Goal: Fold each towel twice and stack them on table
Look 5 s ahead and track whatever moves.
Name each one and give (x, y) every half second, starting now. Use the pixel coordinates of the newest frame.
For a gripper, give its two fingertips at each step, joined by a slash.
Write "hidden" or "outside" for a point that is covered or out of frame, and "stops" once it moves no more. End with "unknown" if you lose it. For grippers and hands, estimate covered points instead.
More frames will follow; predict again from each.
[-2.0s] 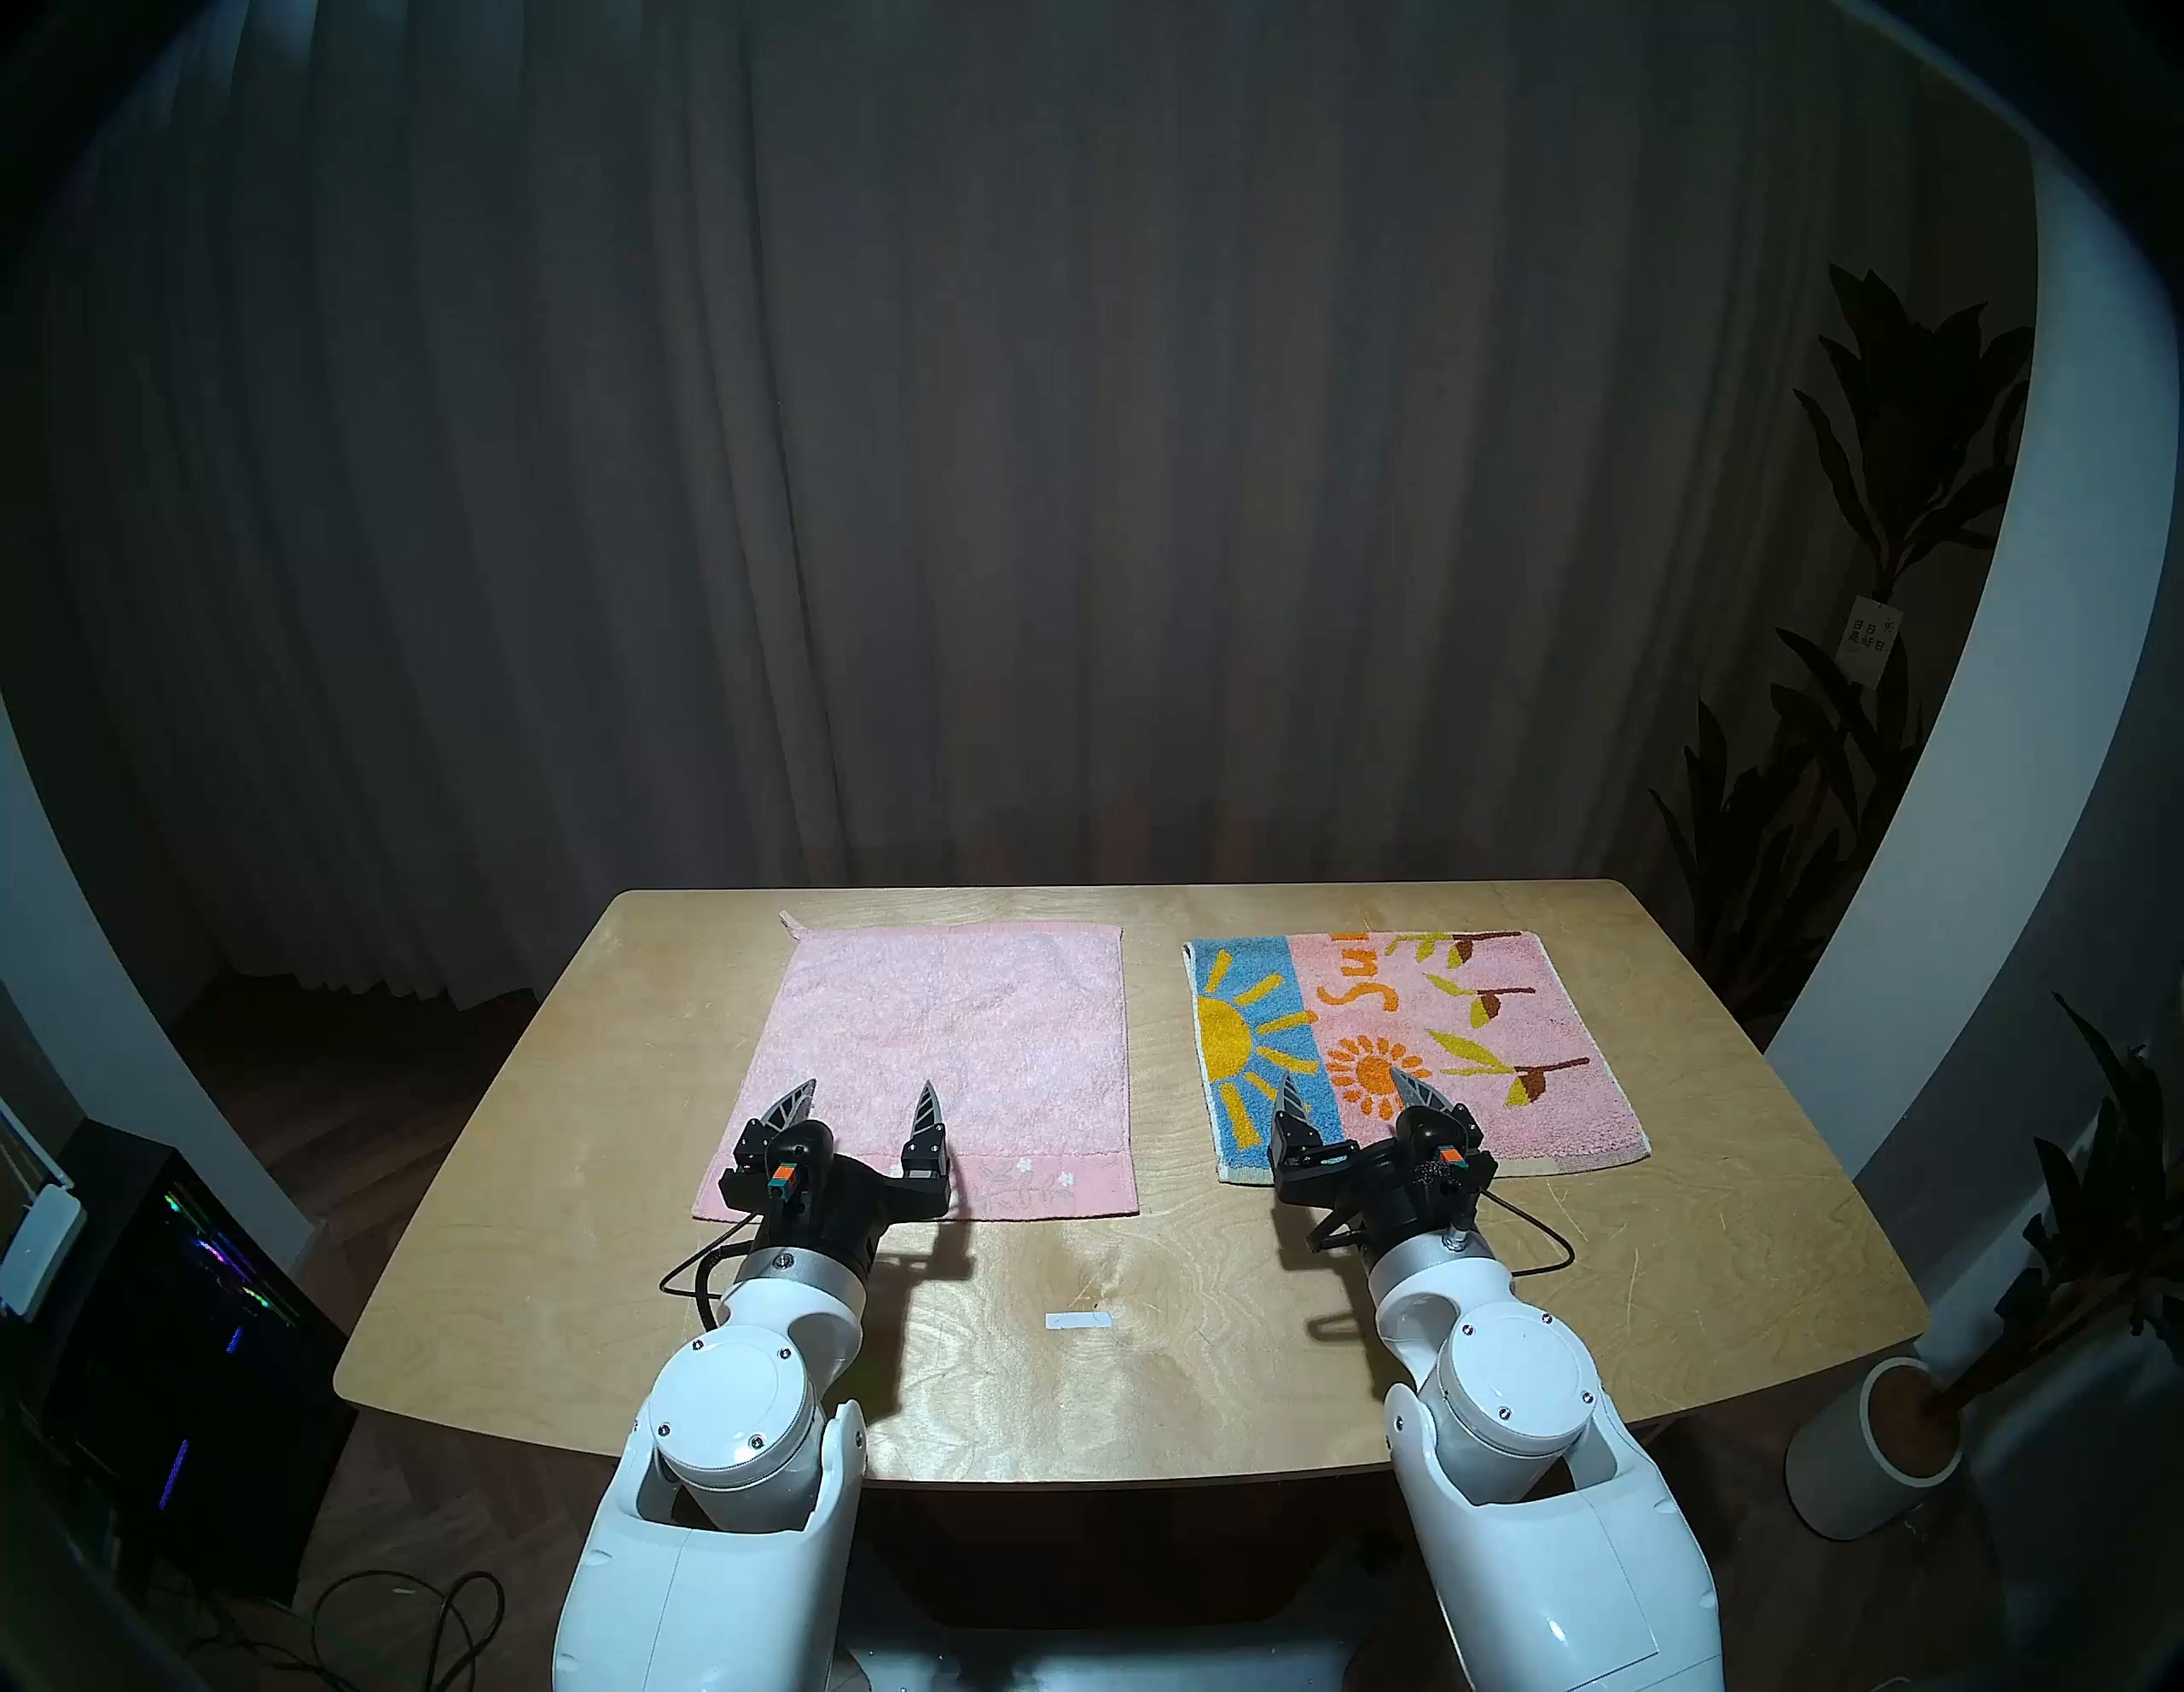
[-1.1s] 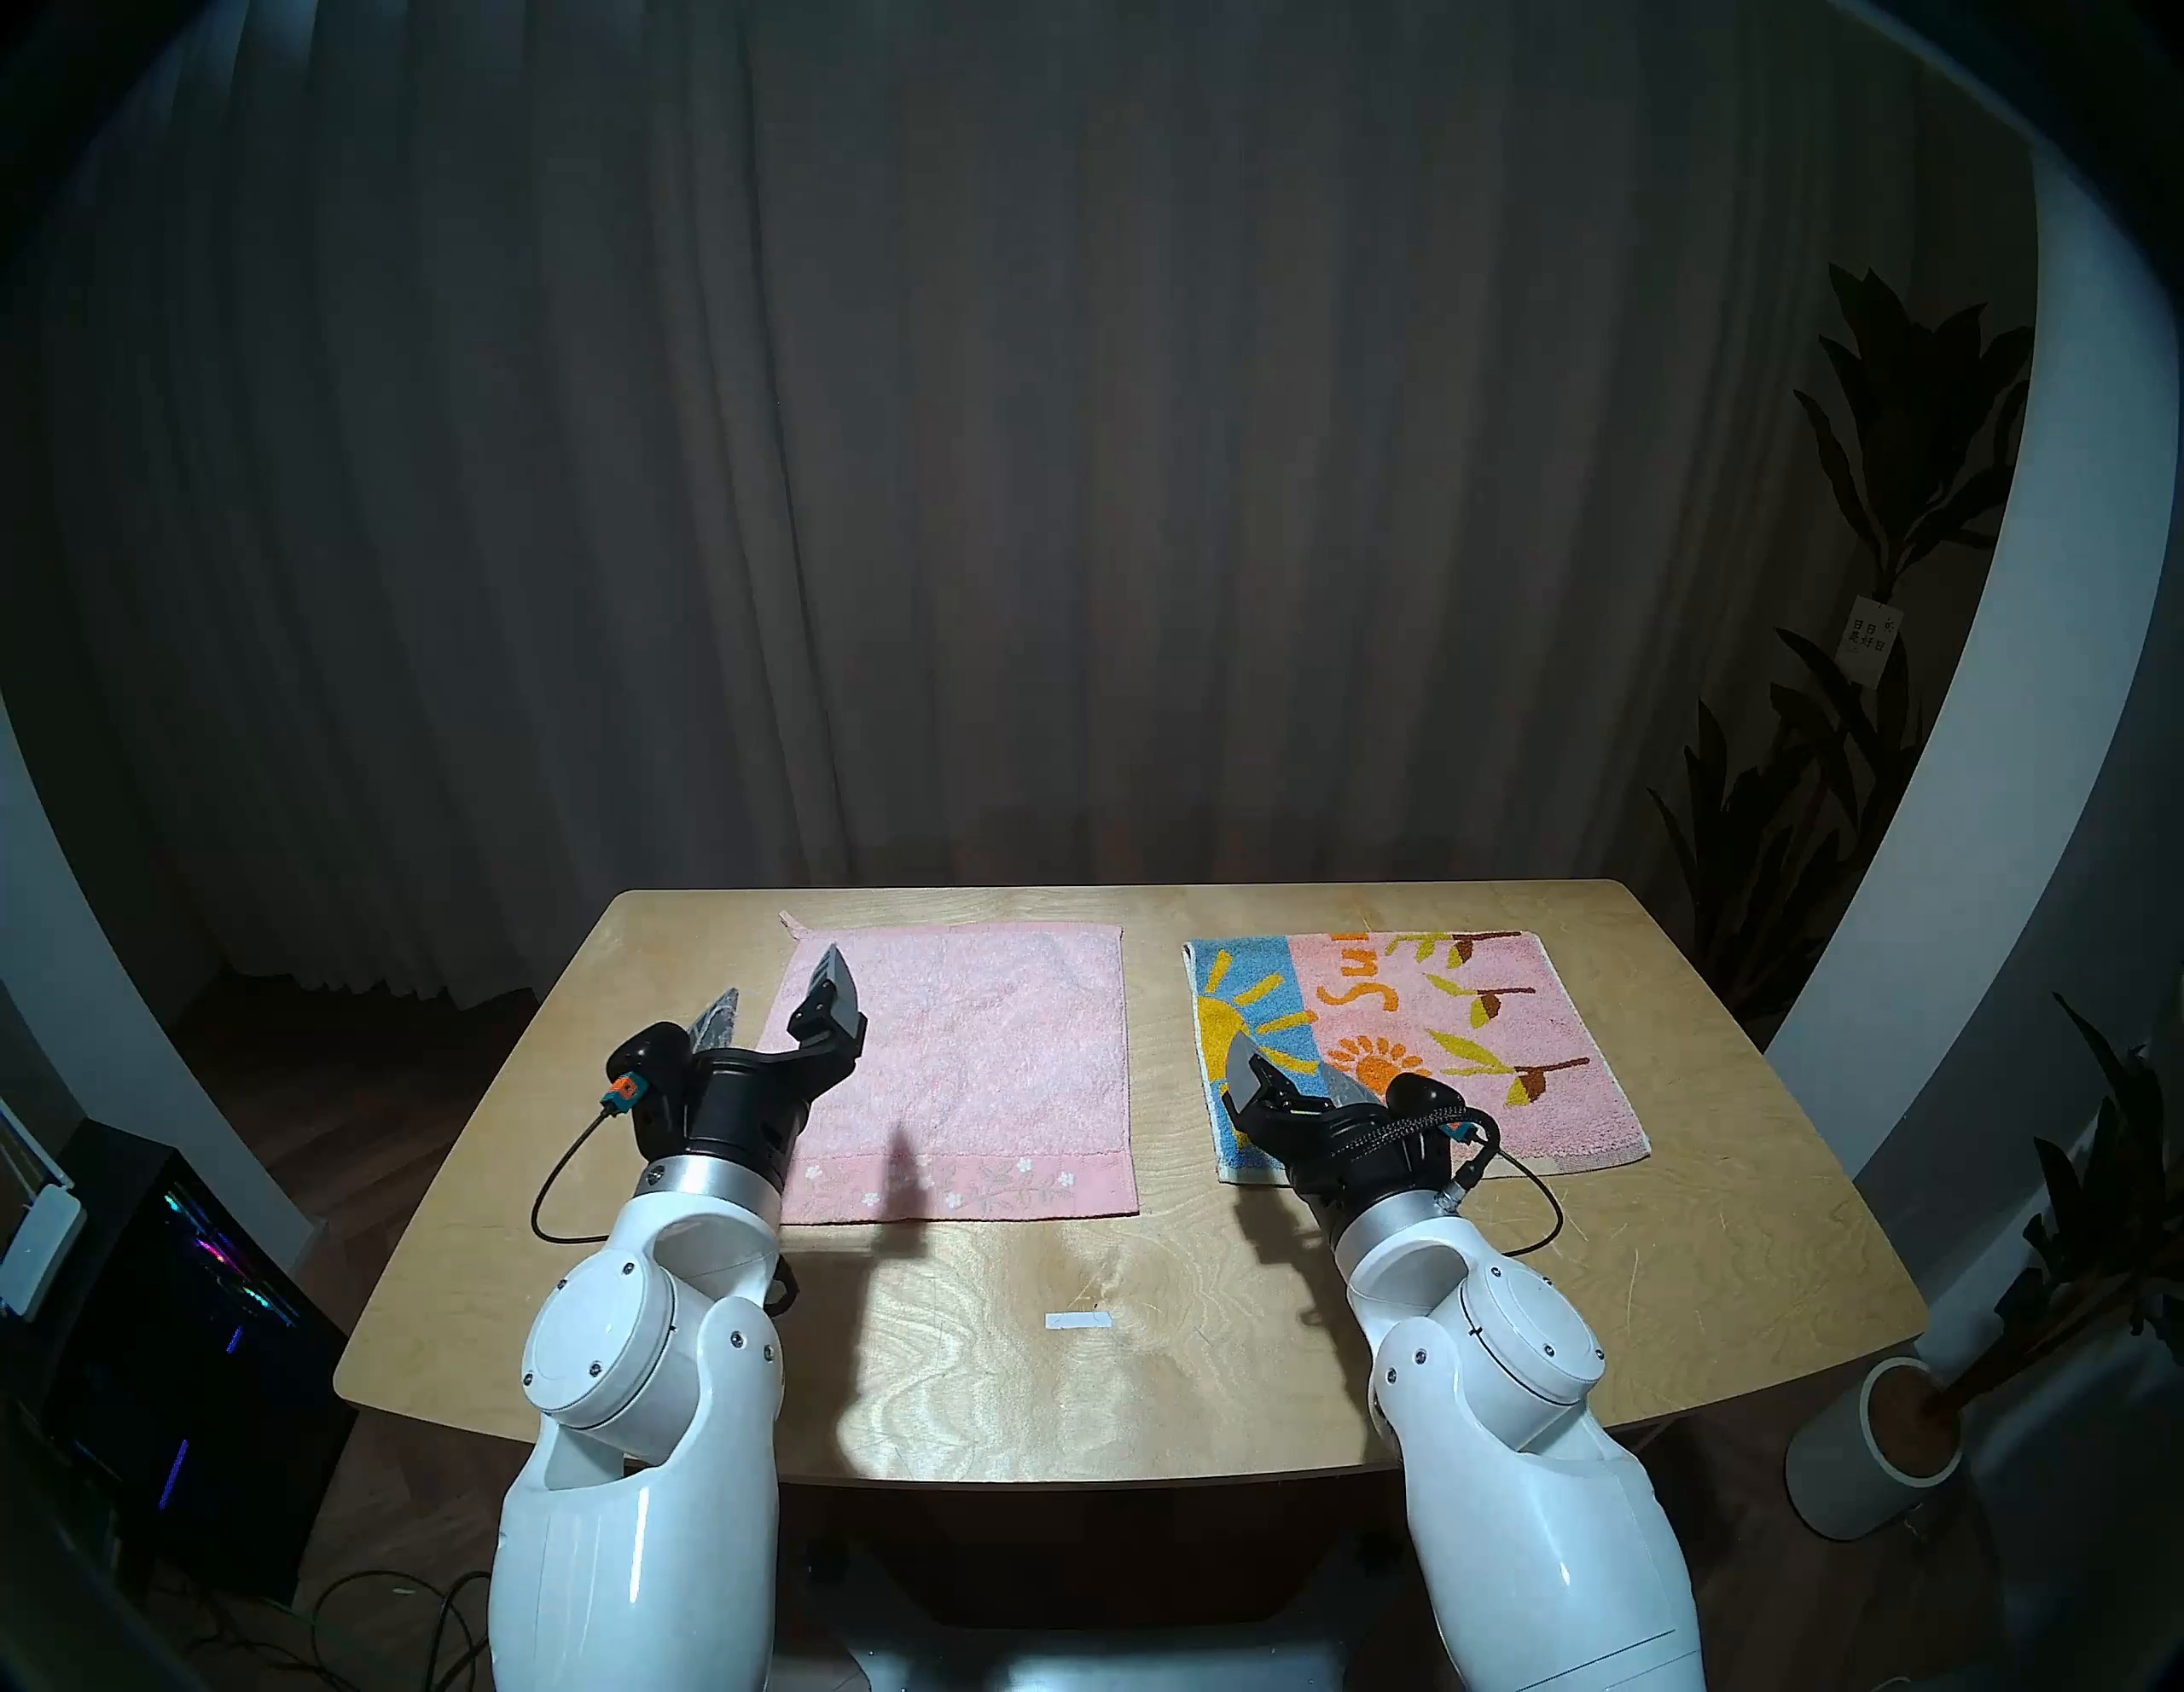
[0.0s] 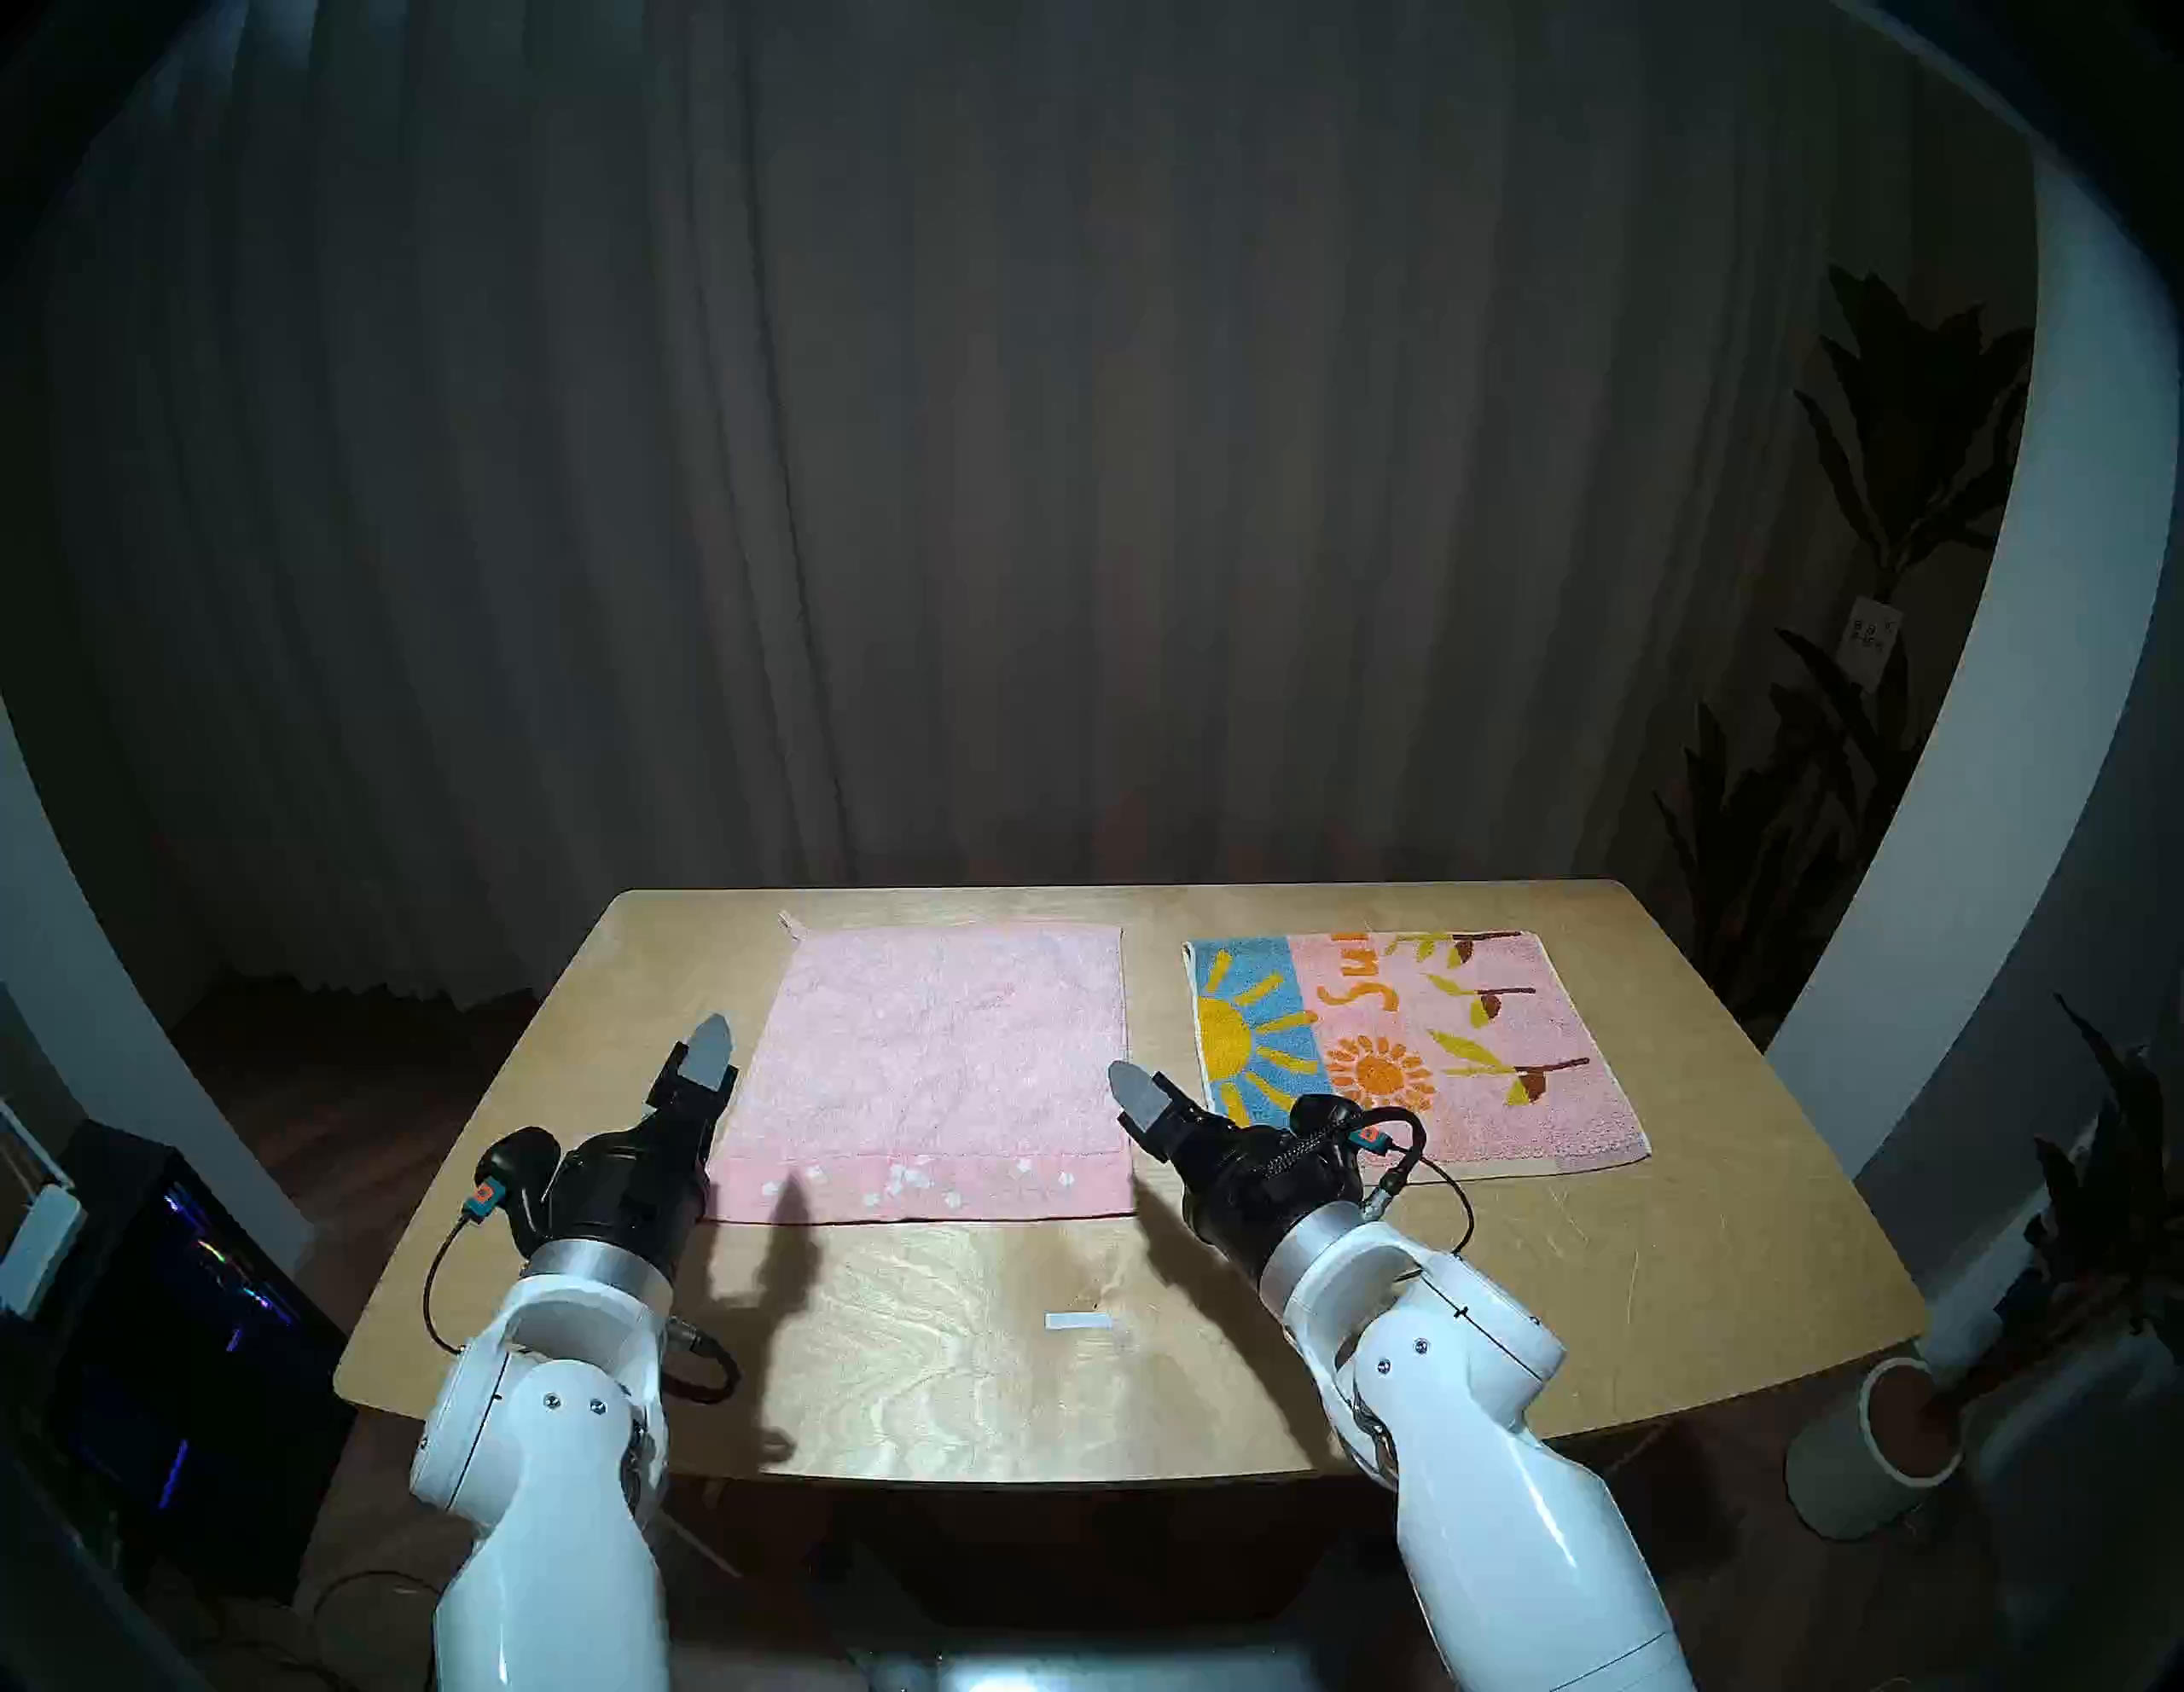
robot's left gripper: (673, 1093)/(718, 1024) (688, 1101)/(705, 1026) (699, 1110)/(687, 1034) (708, 1174)/(689, 1095) (711, 1209)/(692, 1127) (716, 1203)/(700, 1117) (730, 1251)/(722, 1160) (737, 1236)/(741, 1139) (739, 1242)/(751, 1143) (756, 1239)/(765, 1137) (784, 1230)/(791, 1129)
robot's right gripper: (1167, 1115)/(1111, 1068) (1144, 1133)/(1099, 1076) (1145, 1146)/(1109, 1076) (1152, 1153)/(1133, 1067) (1148, 1205)/(1141, 1106) (1111, 1210)/(1111, 1102) (1109, 1240)/(1116, 1131) (1100, 1260)/(1113, 1152) (1083, 1239)/(1101, 1135) (1076, 1226)/(1097, 1125) (1088, 1212)/(1109, 1116)

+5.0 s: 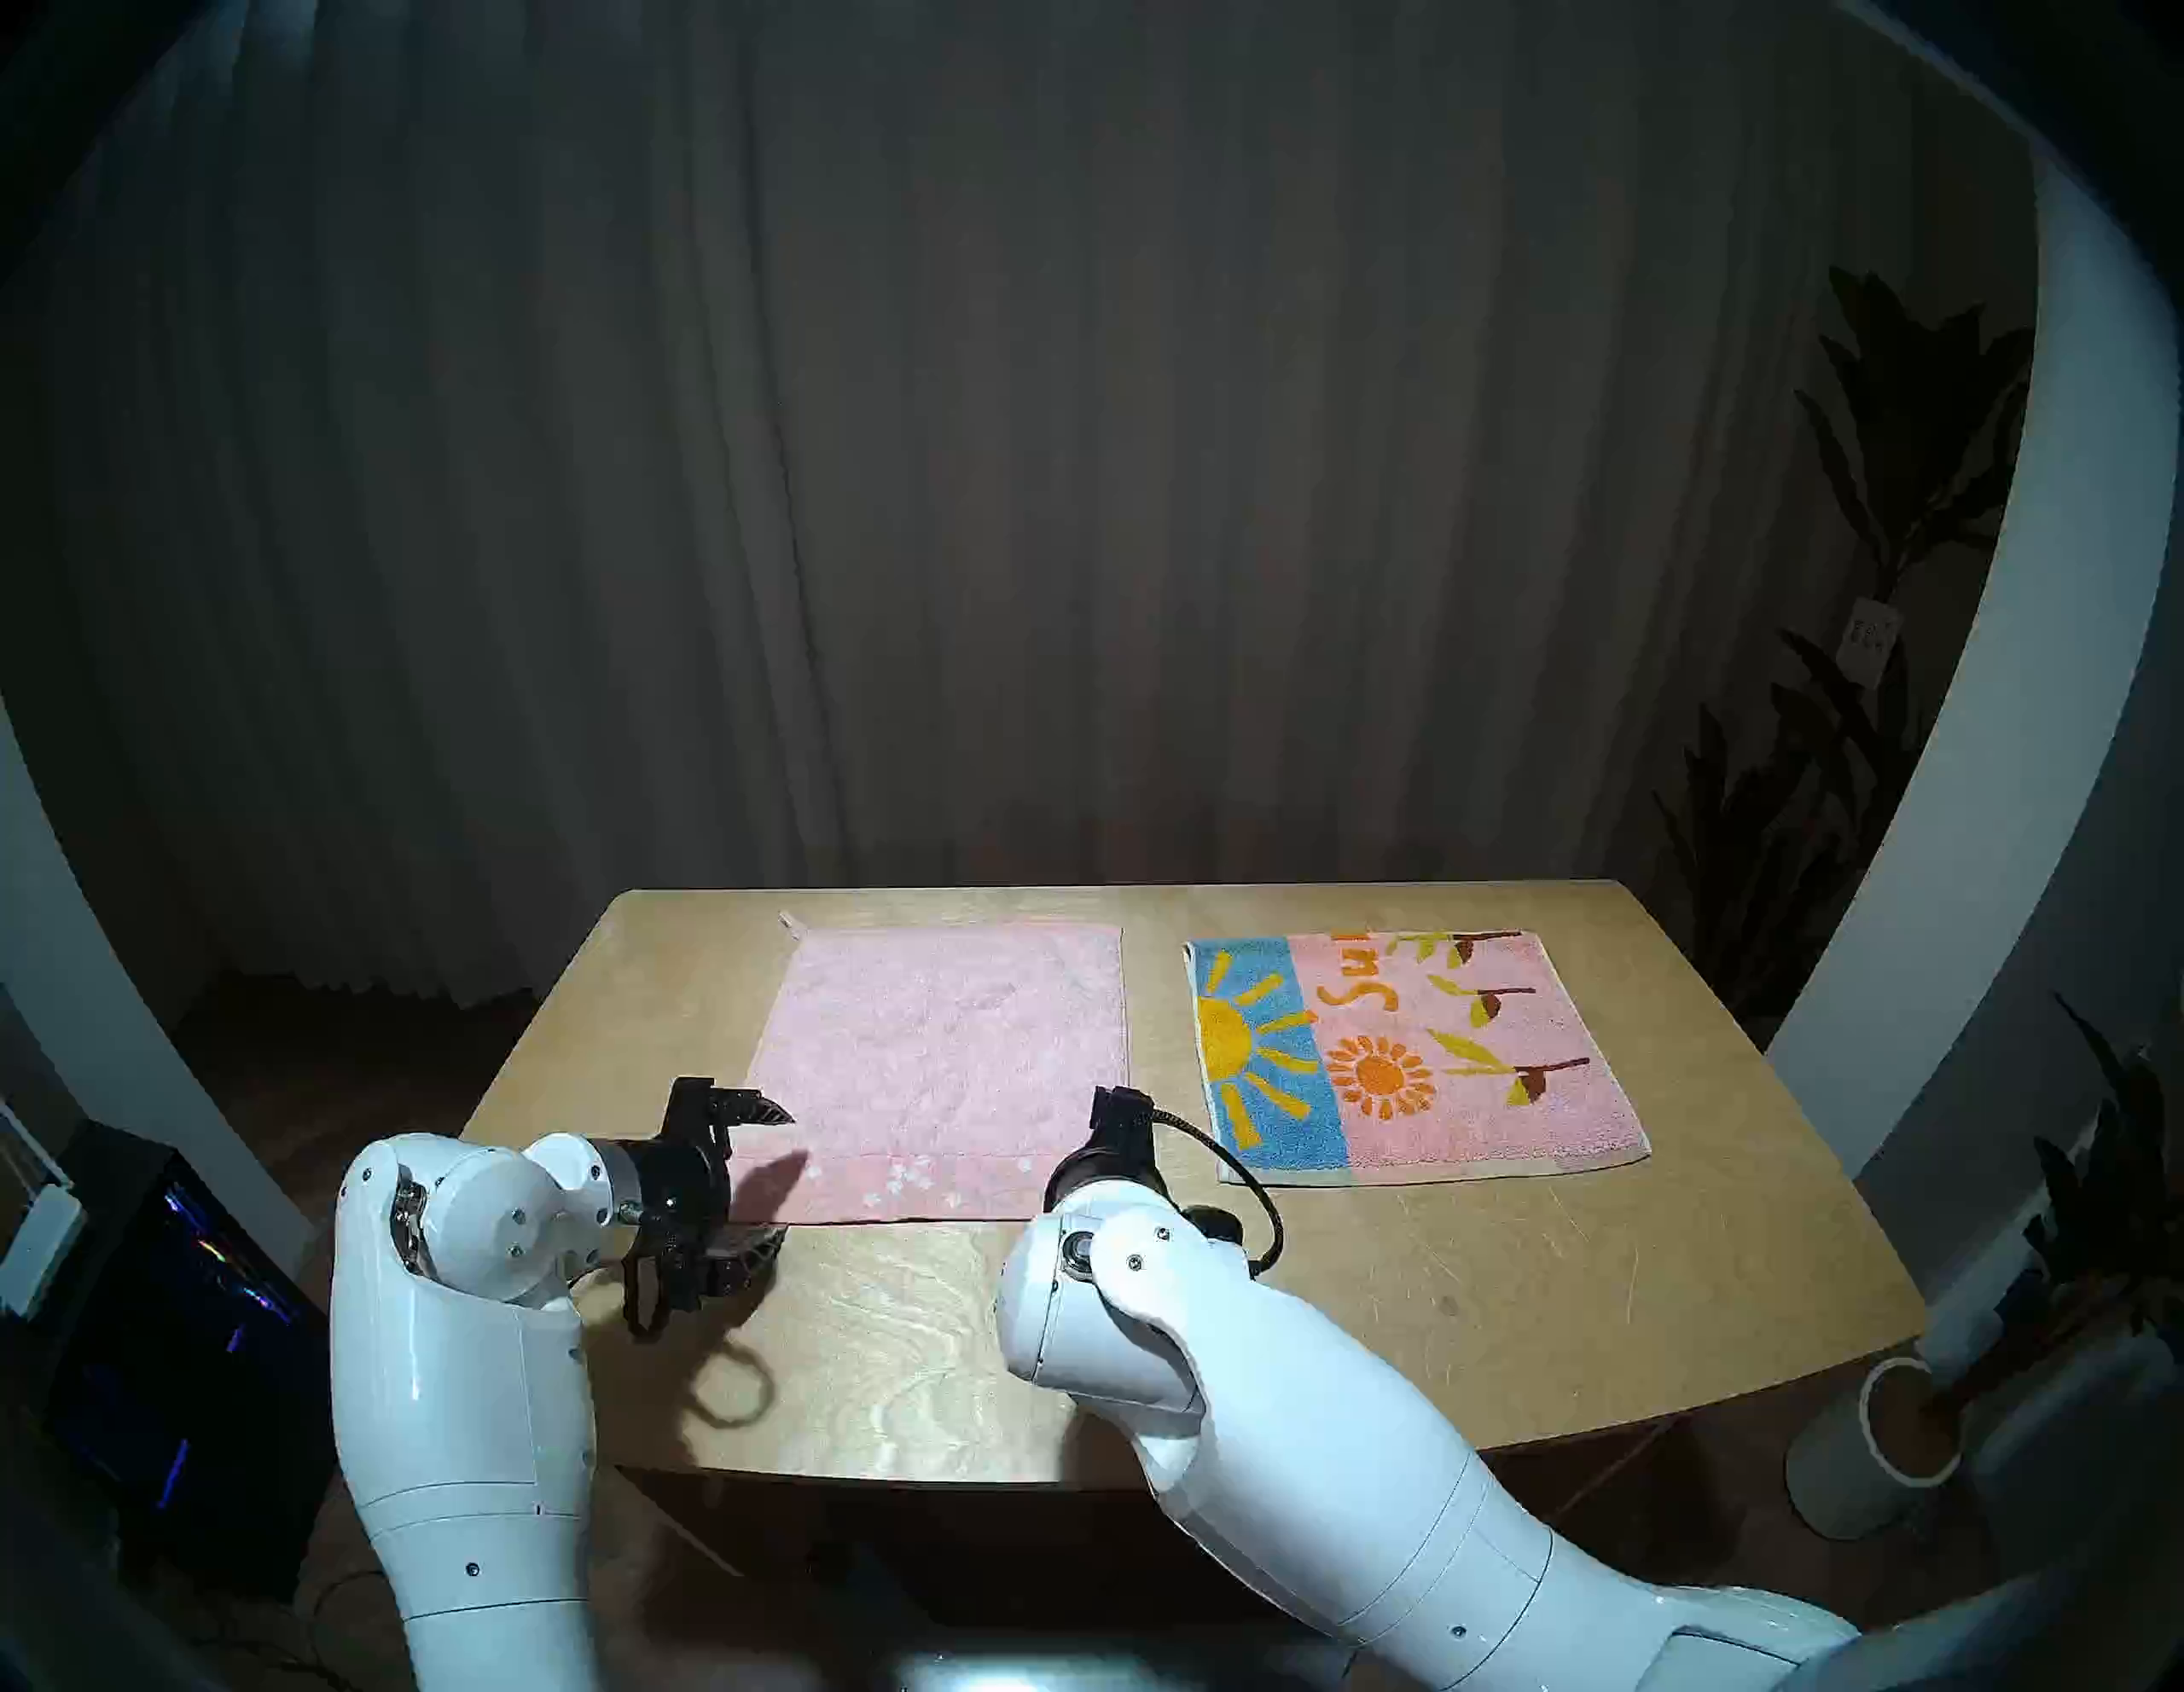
plain pink towel: (942, 1071) (942, 1071) (942, 1071) (942, 1071) (942, 1077) (946, 1116) (969, 1119) (991, 1121) stops
robot's left gripper: (784, 1230)/(791, 1129) (776, 1230)/(784, 1131) (765, 1224)/(770, 1126) (761, 1226)/(767, 1157) (764, 1201)/(764, 1197) (762, 1249)/(762, 1246) (783, 1225)/(783, 1222) (784, 1233)/(785, 1230) (812, 1233)/(813, 1230) (791, 1205)/(792, 1201) (801, 1138)/(801, 1135)
robot's right gripper: (1088, 1212)/(1109, 1116) (1104, 1208)/(1126, 1112) (1108, 1209)/(1129, 1114) (1113, 1227)/(1132, 1134) (1136, 1186)/(1136, 1183) (1146, 1215)/(1146, 1211) (1179, 1192)/(1180, 1189) (1207, 1224)/(1208, 1220) (1230, 1190)/(1231, 1186) (1213, 1158)/(1213, 1154) (1210, 1116)/(1211, 1113)

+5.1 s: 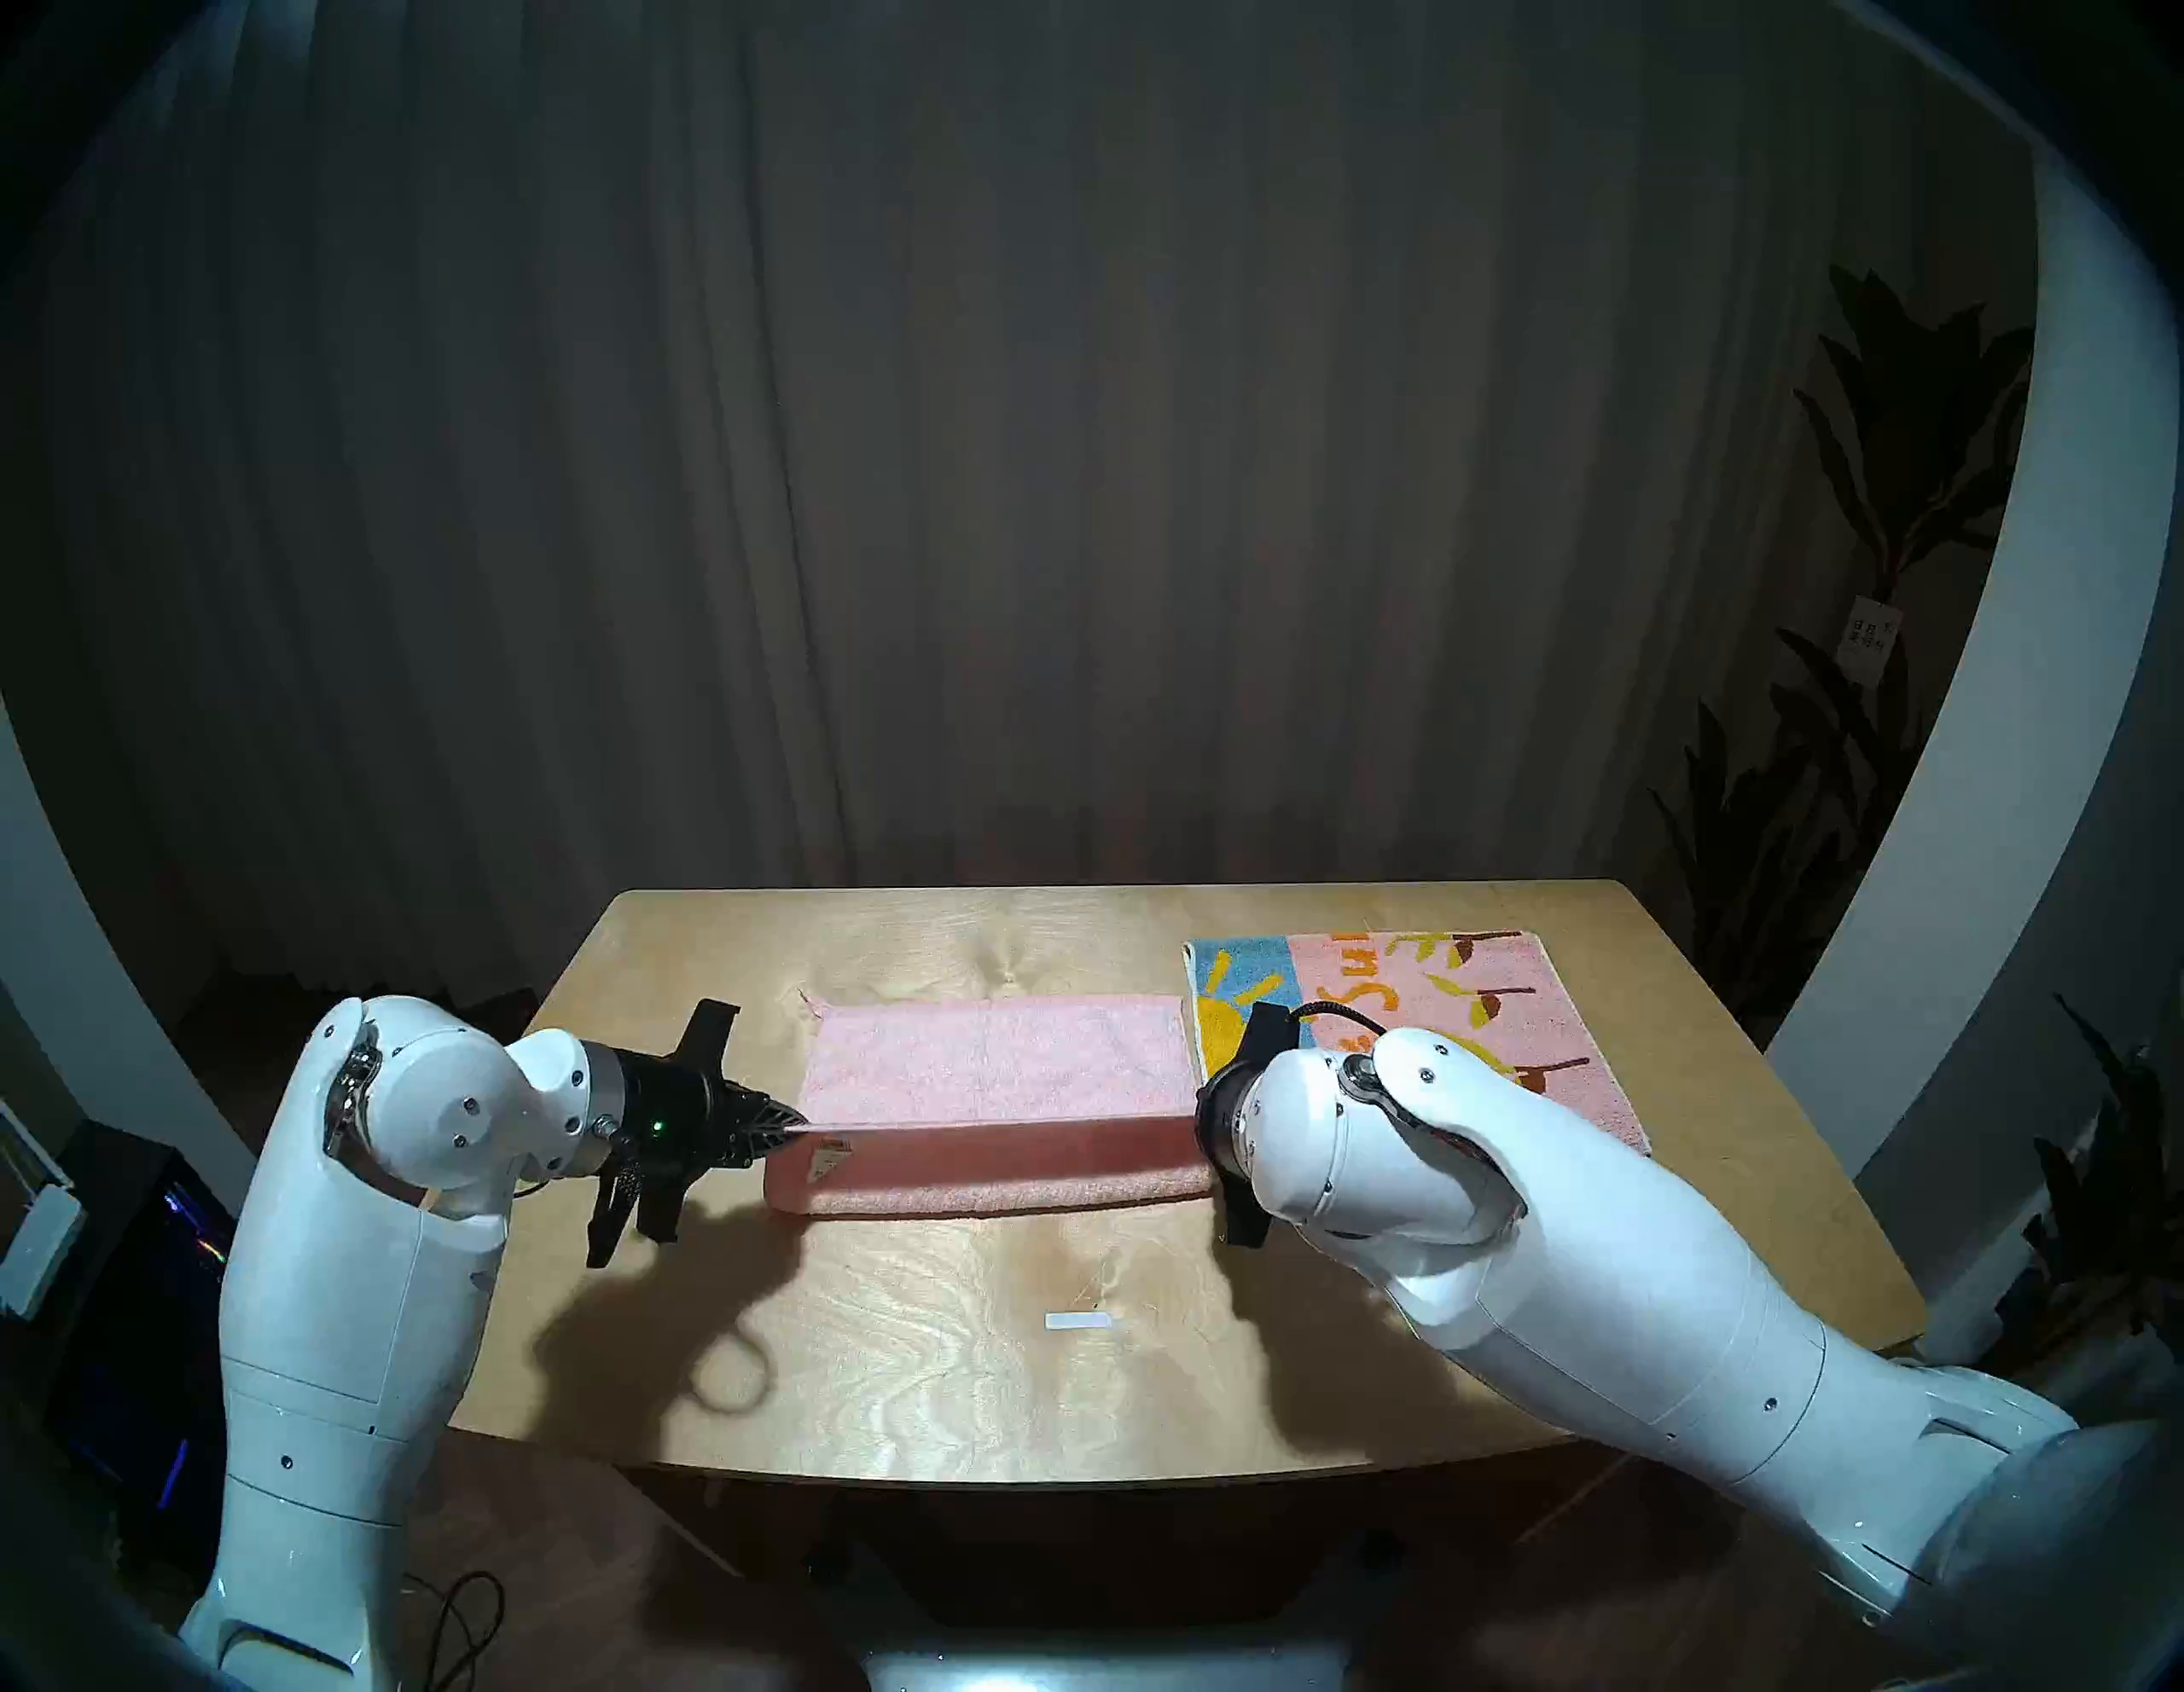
plain pink towel: (996, 1105) (996, 1092) (993, 1081) (984, 1072) (975, 1060) (970, 1049) stops
robot's left gripper: (804, 1128)/(805, 1124) (814, 1084)/(815, 1082) (817, 1042)/(817, 1039) (818, 1029)/(819, 1026) (815, 1007)/(816, 1004) (820, 1013)/(821, 1010) (801, 986)/(801, 984) (800, 981)/(809, 959) (802, 969)/(830, 898) (773, 927)/(799, 842) (767, 973)/(798, 887)
robot's right gripper: (1210, 1111)/(1210, 1108) (1207, 1084)/(1207, 1081) (1195, 1059)/(1196, 1056) (1180, 1041)/(1180, 1038) (1170, 1024)/(1171, 1022) (1165, 1018)/(1165, 1015) (1172, 1008)/(1183, 945) (1146, 996)/(1162, 916) (1127, 957)/(1147, 877) (1112, 913)/(1131, 830) (1111, 897)/(1126, 812)

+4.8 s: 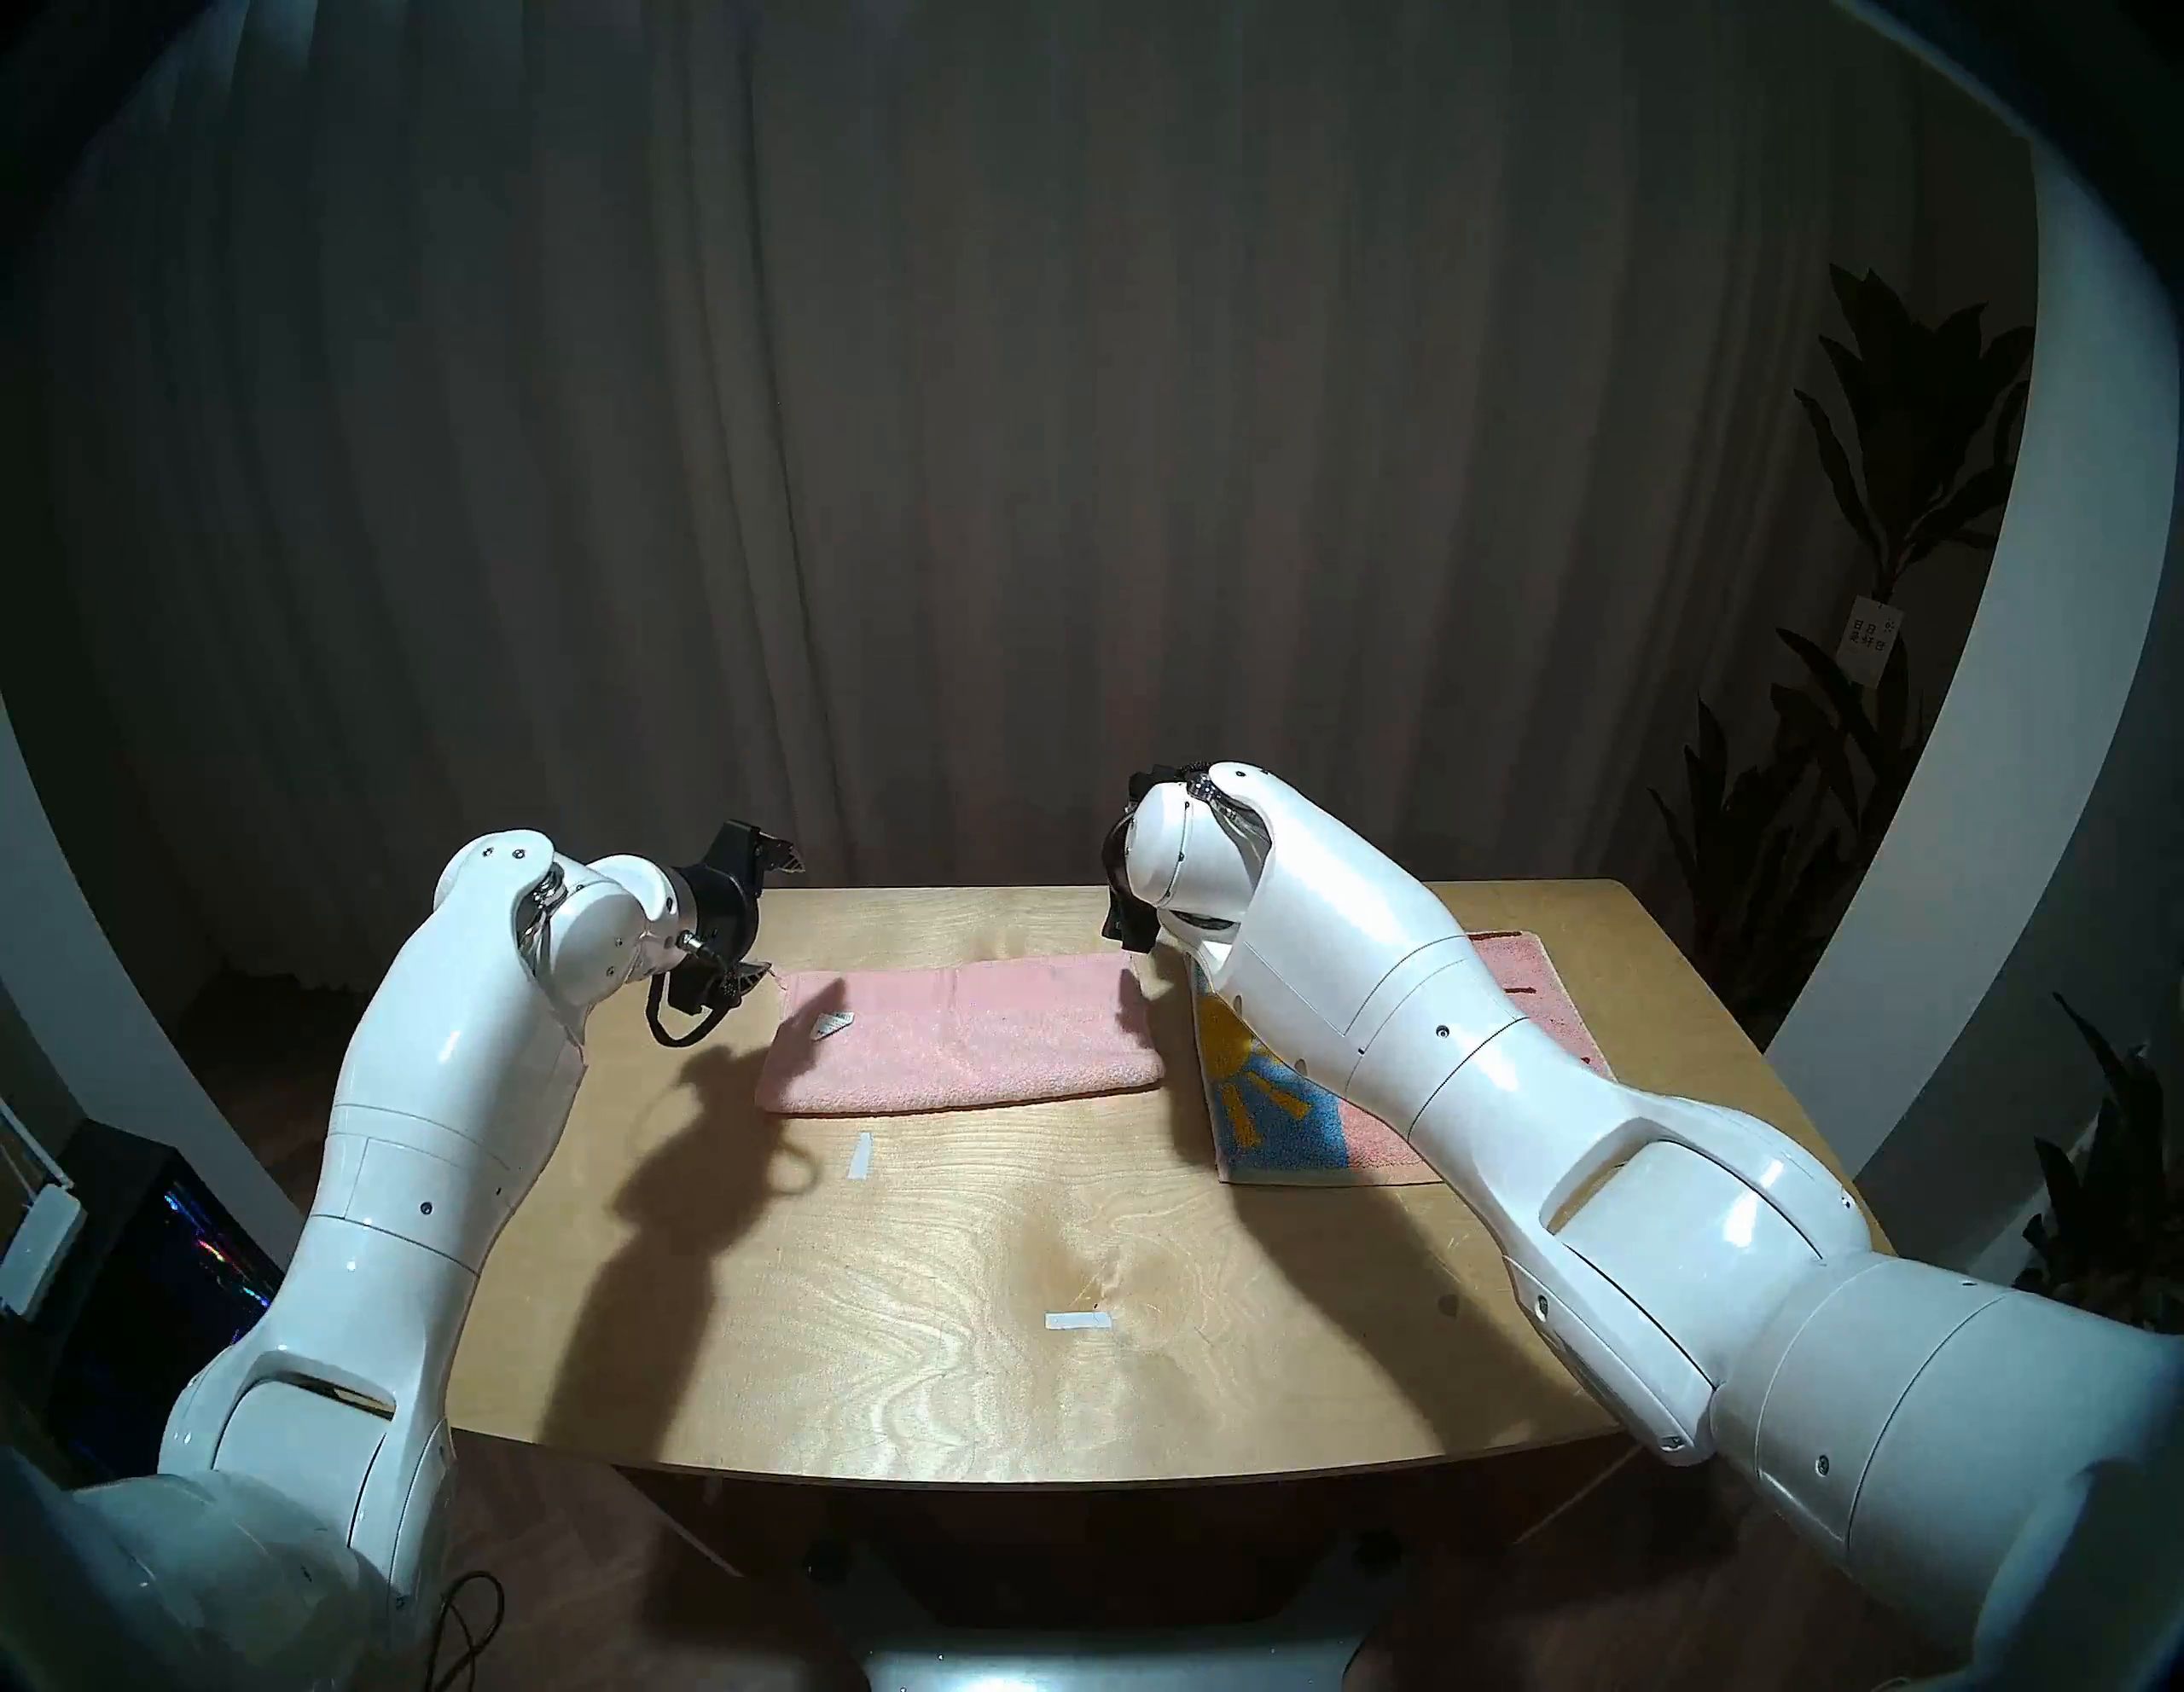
robot's left gripper: (771, 959)/(800, 873) (764, 991)/(796, 905) (773, 1012)/(804, 924) (790, 1059)/(821, 971) (778, 1098)/(805, 1006) (760, 1101)/(780, 1009) (751, 1101)/(775, 1018) (740, 1108)/(764, 1024) (749, 1127)/(771, 1040) (777, 1113)/(801, 1029) (793, 1093)/(818, 1011)
robot's right gripper: (1111, 896)/(1127, 813) (1120, 936)/(1130, 851) (1133, 937)/(1134, 850) (1151, 923)/(1143, 836) (1151, 910)/(1134, 821) (1184, 912)/(1161, 824) (1230, 917)/(1208, 832) (1255, 909)/(1240, 824) (1255, 899)/(1243, 813) (1259, 892)/(1249, 805) (1268, 889)/(1258, 802)

